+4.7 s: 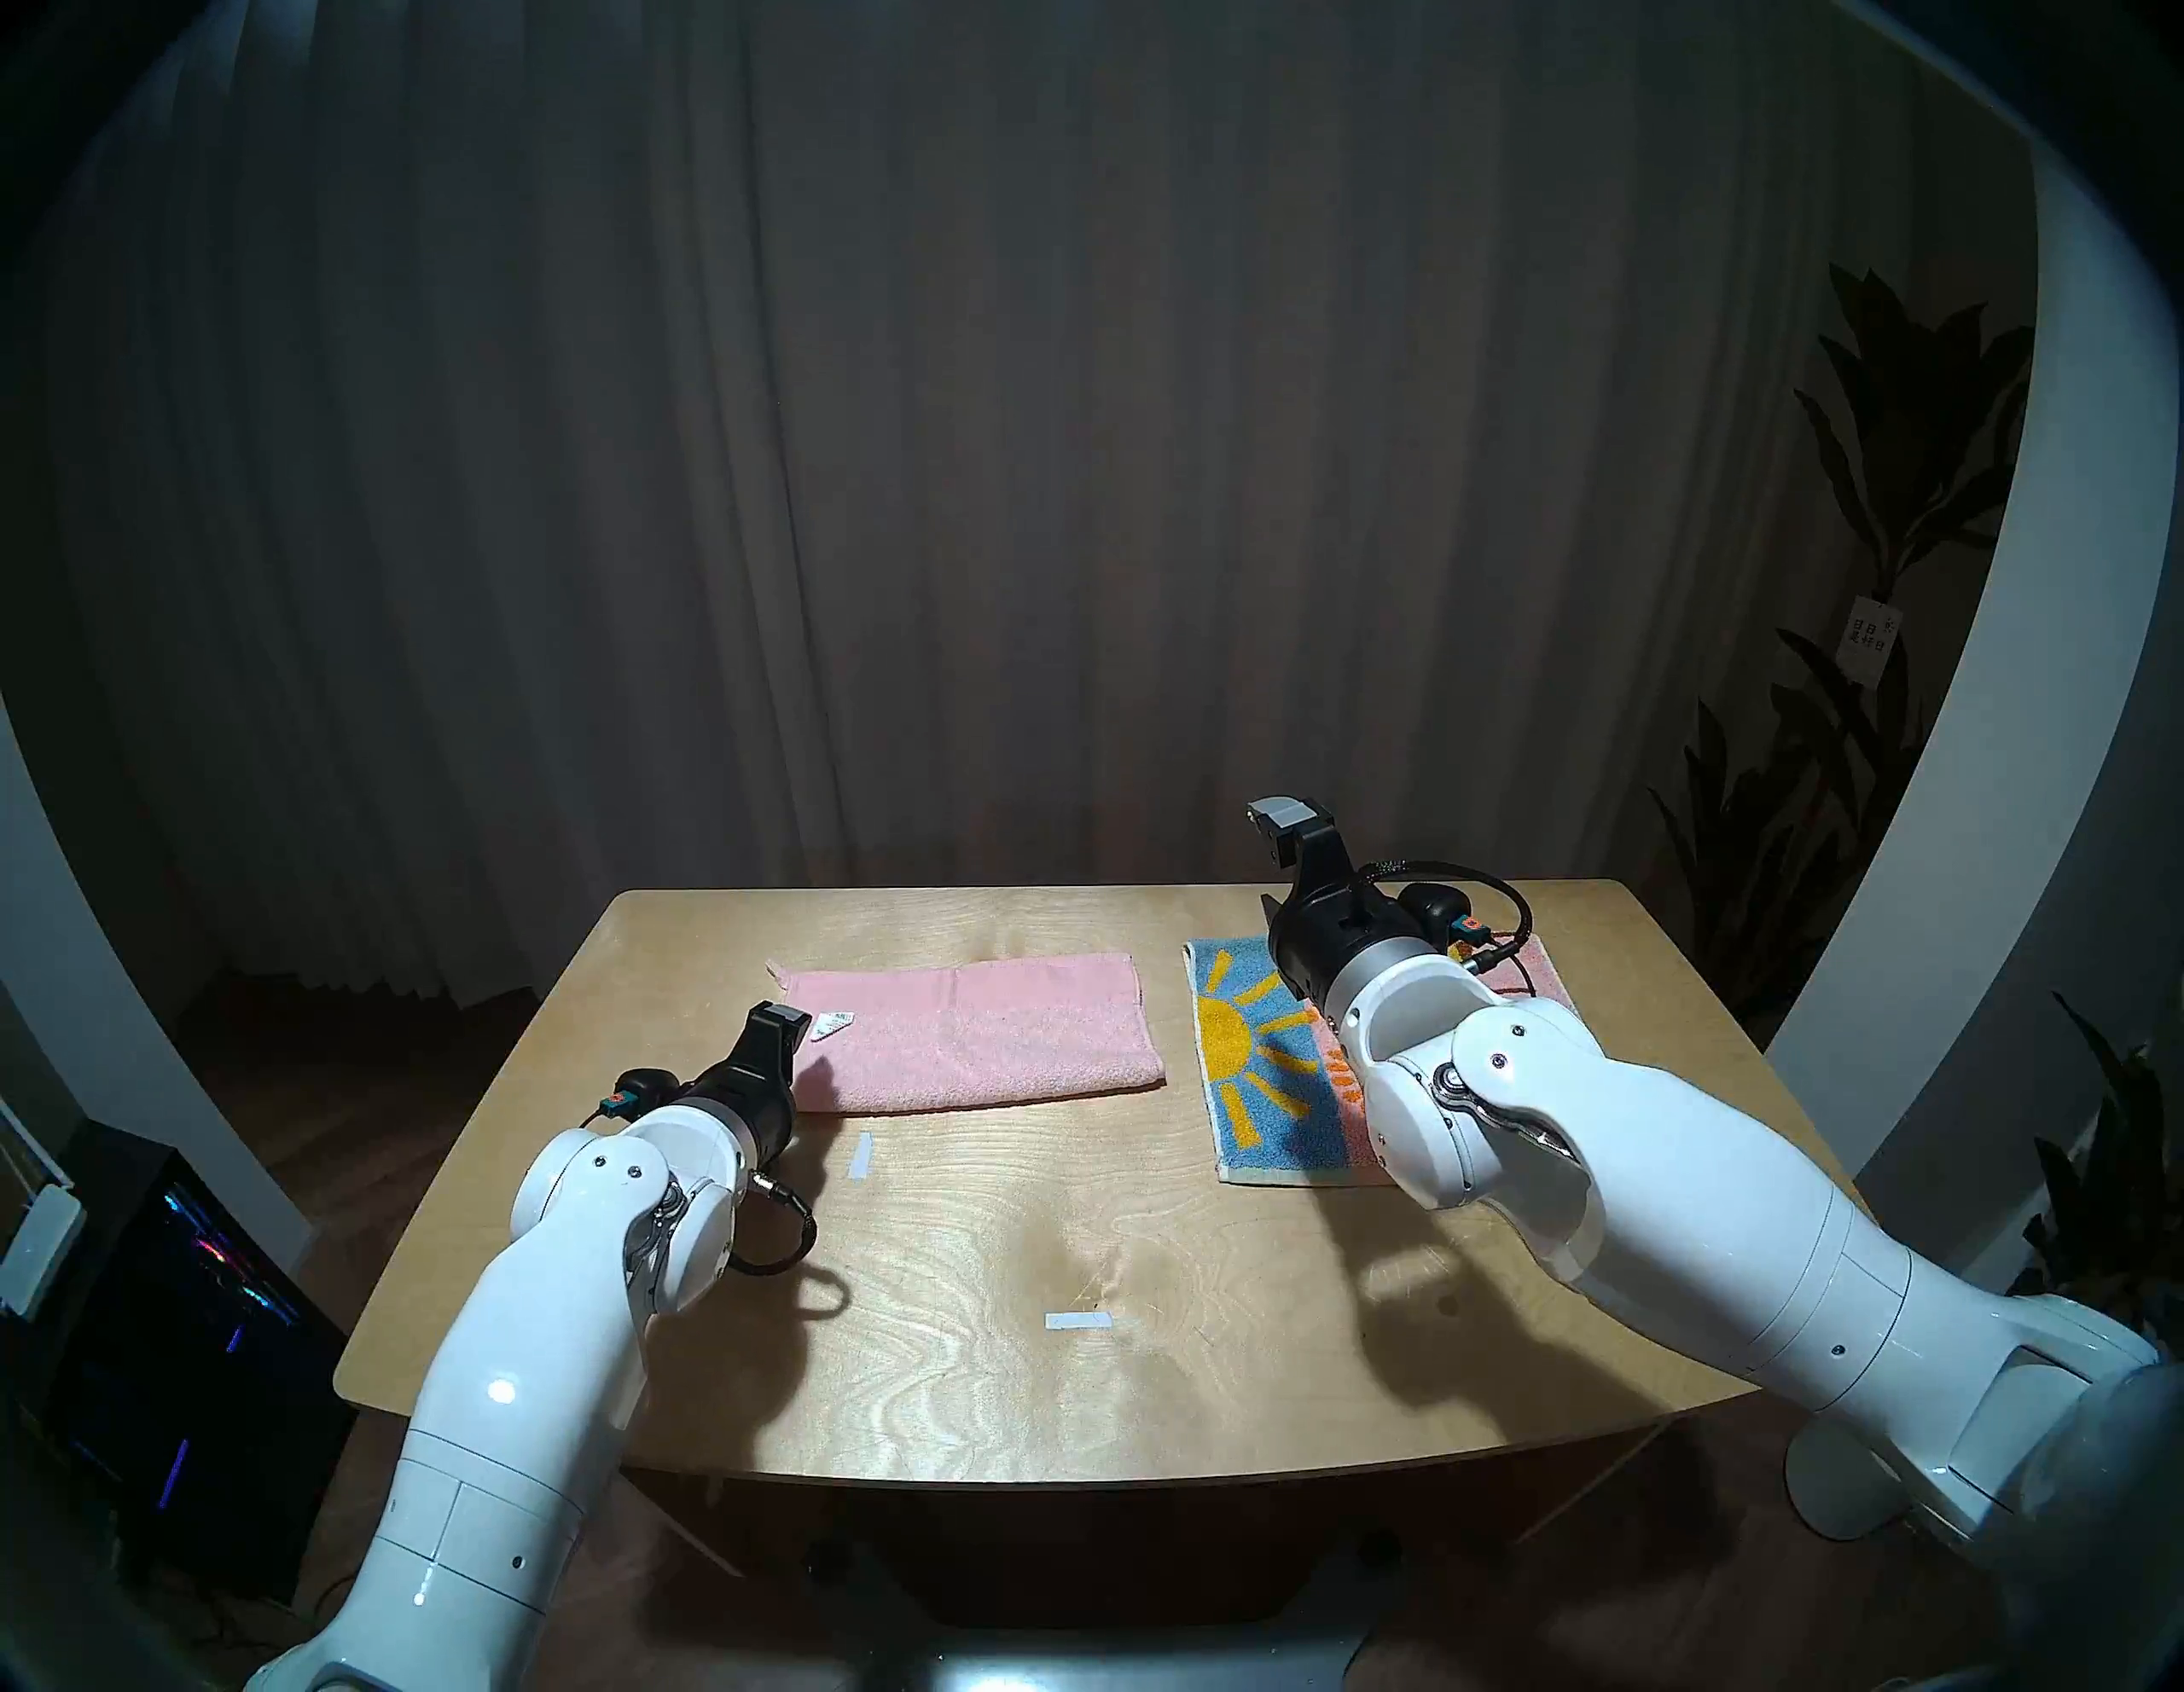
plain pink towel: (962, 1037) (958, 1038) (954, 1040) (934, 1045) (891, 1057) (894, 1057) (932, 1049) (960, 1044) (978, 1047) (994, 1051) (1006, 1054)
robot's left gripper: (784, 1106)/(808, 1023) (795, 1081)/(820, 1001) (799, 1072)/(812, 1034) (762, 1071)/(763, 1069) (716, 1082)/(717, 1079) (728, 1039)/(729, 1036) (816, 988)/(817, 986) (916, 1009)/(919, 1007) (984, 1034)/(986, 1033) (998, 1038)/(1003, 1035) (1033, 1039)/(1035, 1038)
robot's right gripper: (1262, 891)/(1252, 804) (1273, 887)/(1264, 799) (1285, 885)/(1275, 798) (1283, 883)/(1274, 796) (1250, 886)/(1239, 799) (1250, 883)/(1240, 796) (1294, 890)/(1285, 803) (1336, 908)/(1330, 821) (1362, 912)/(1359, 825) (1361, 904)/(1358, 818) (1376, 898)/(1374, 811)

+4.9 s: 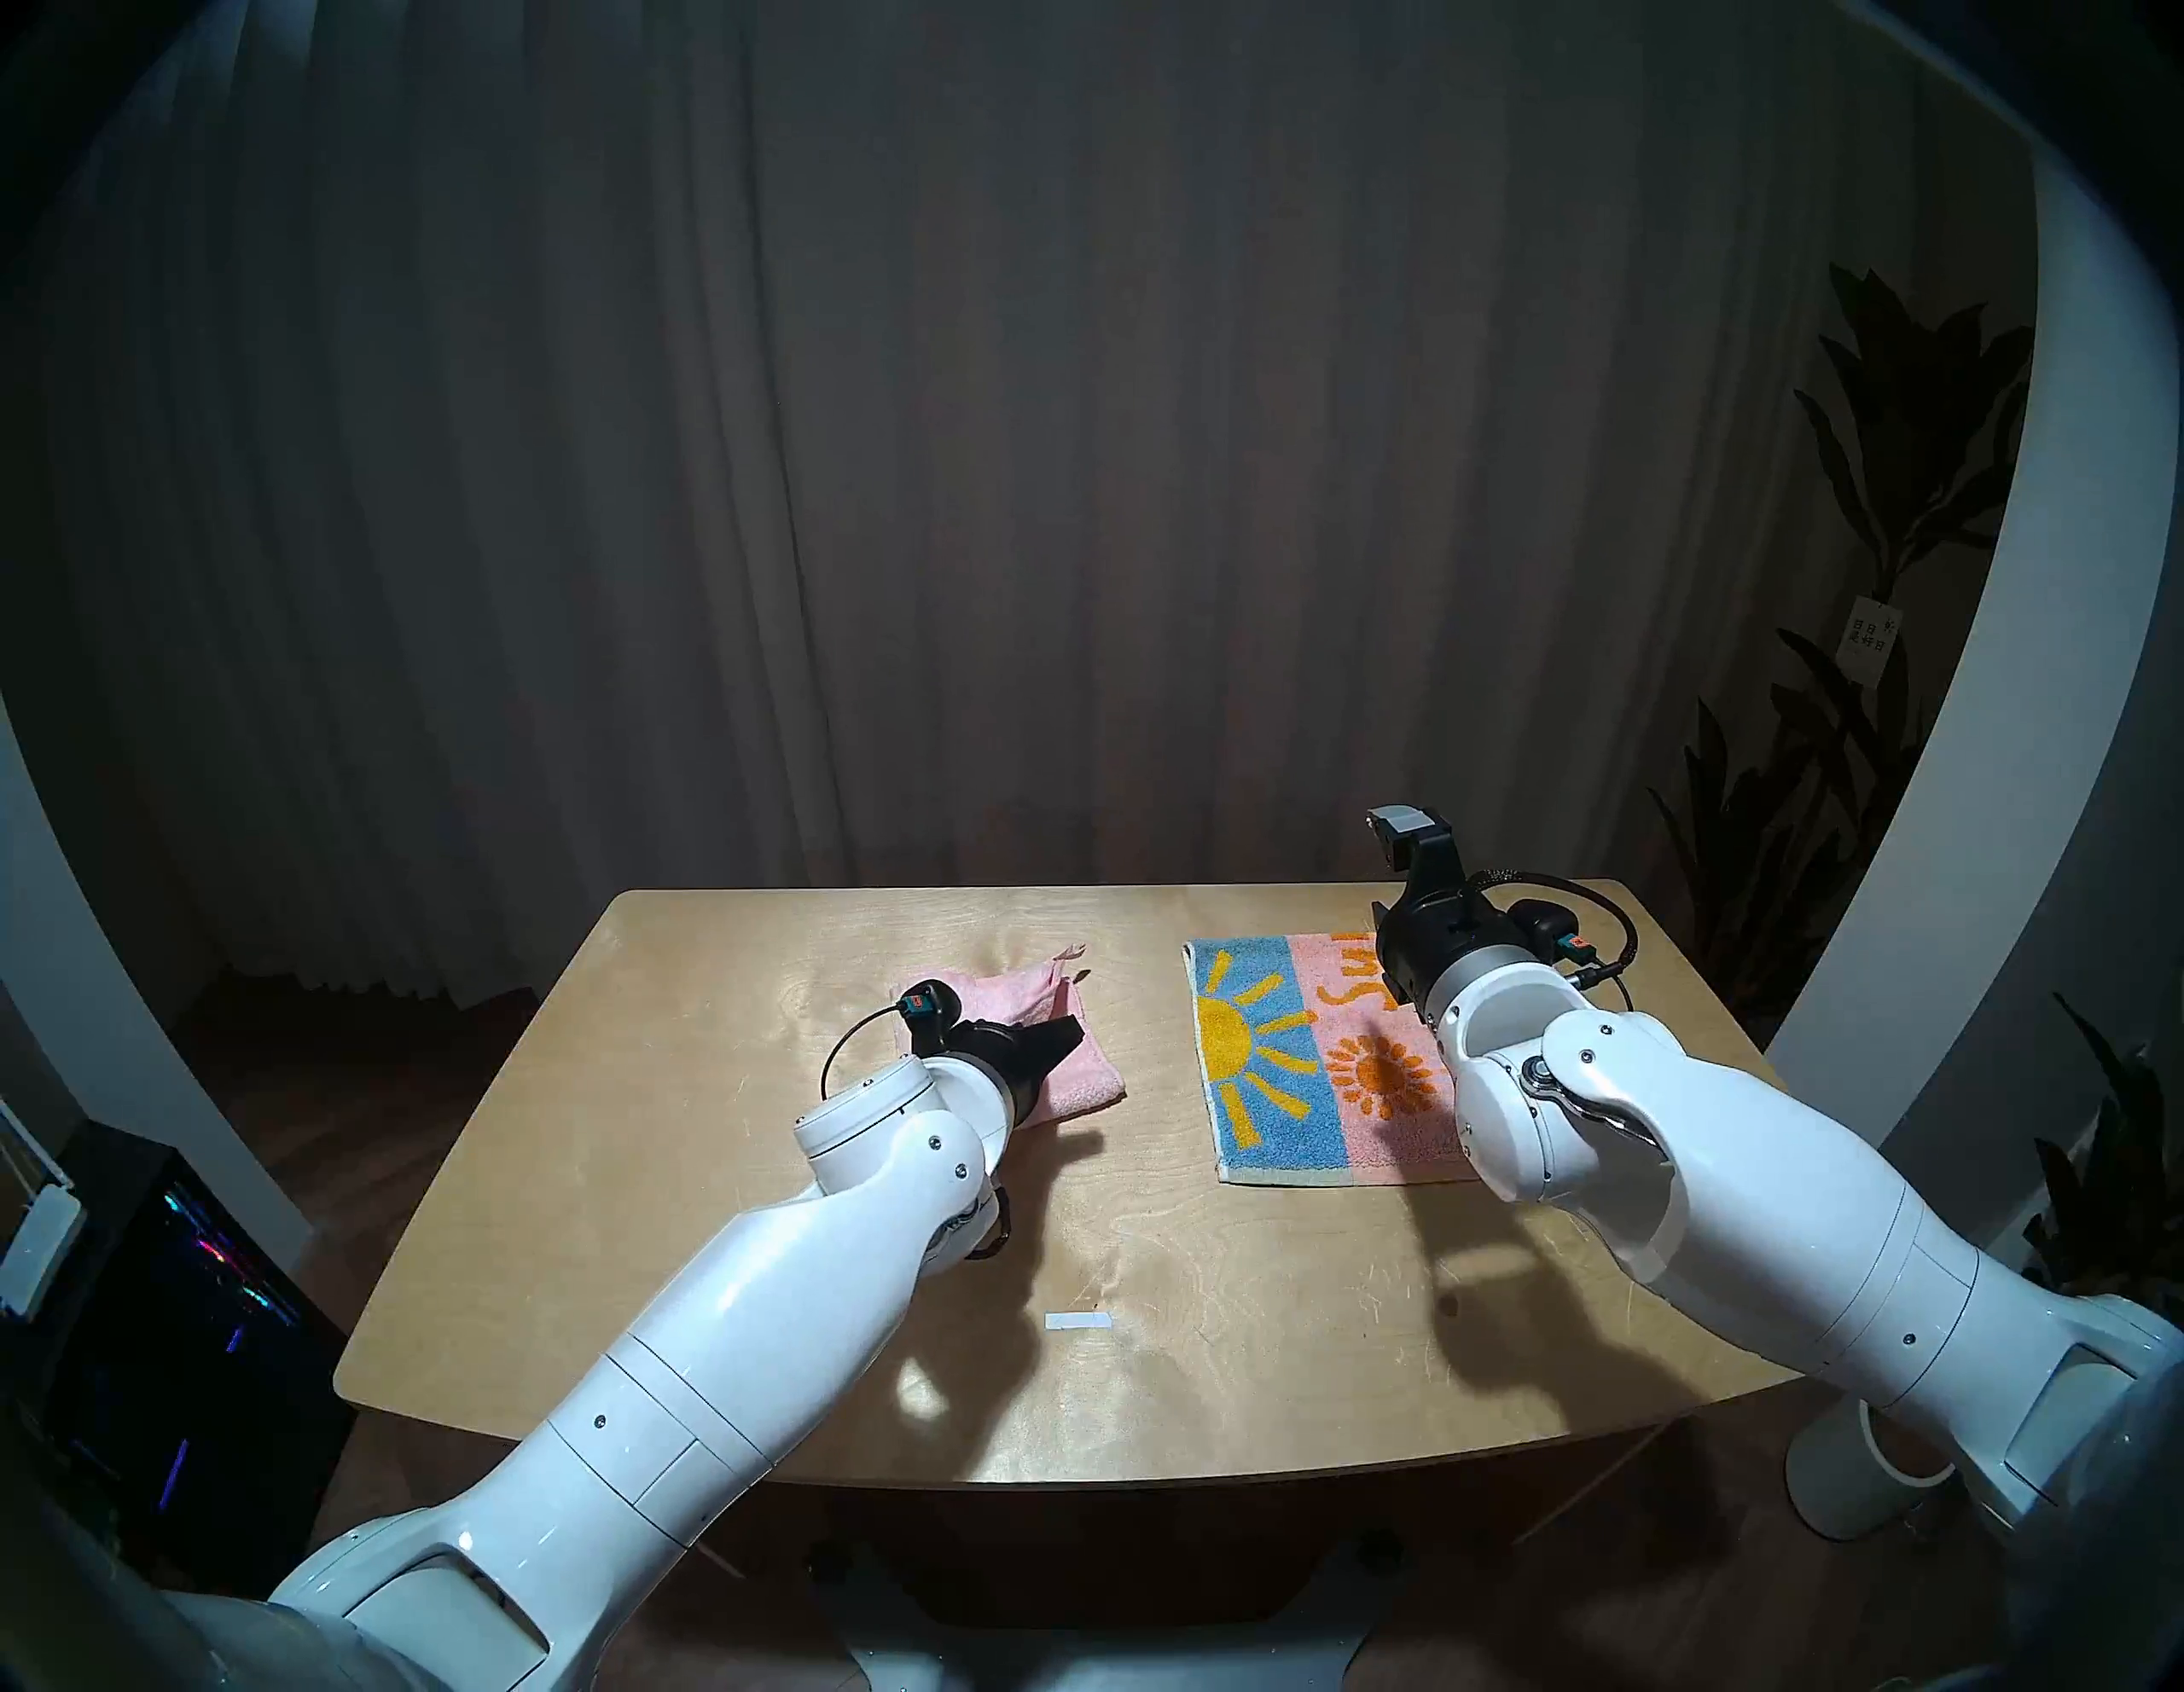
robot's left gripper: (1029, 1040)/(1031, 1039) (1020, 1035)/(1096, 991) (1097, 1067)/(1165, 1011) (1035, 964)/(1096, 902) (1080, 942)/(1123, 864) (1243, 1050)/(1285, 958) (1293, 1147)/(1335, 1049) (1358, 1176)/(1392, 1072) (1351, 1199)/(1374, 1097) (1315, 1200)/(1339, 1104) (1299, 1211)/(1330, 1117)
robot's right gripper: (1374, 898)/(1372, 811) (1380, 899)/(1378, 813) (1399, 895)/(1397, 810) (1431, 877)/(1436, 788) (1444, 966)/(1453, 872) (1543, 1072)/(1553, 975) (1612, 1149)/(1624, 1050) (1653, 1165)/(1660, 1068) (1641, 1195)/(1652, 1102) (1614, 1184)/(1627, 1095) (1598, 1173)/(1613, 1084)

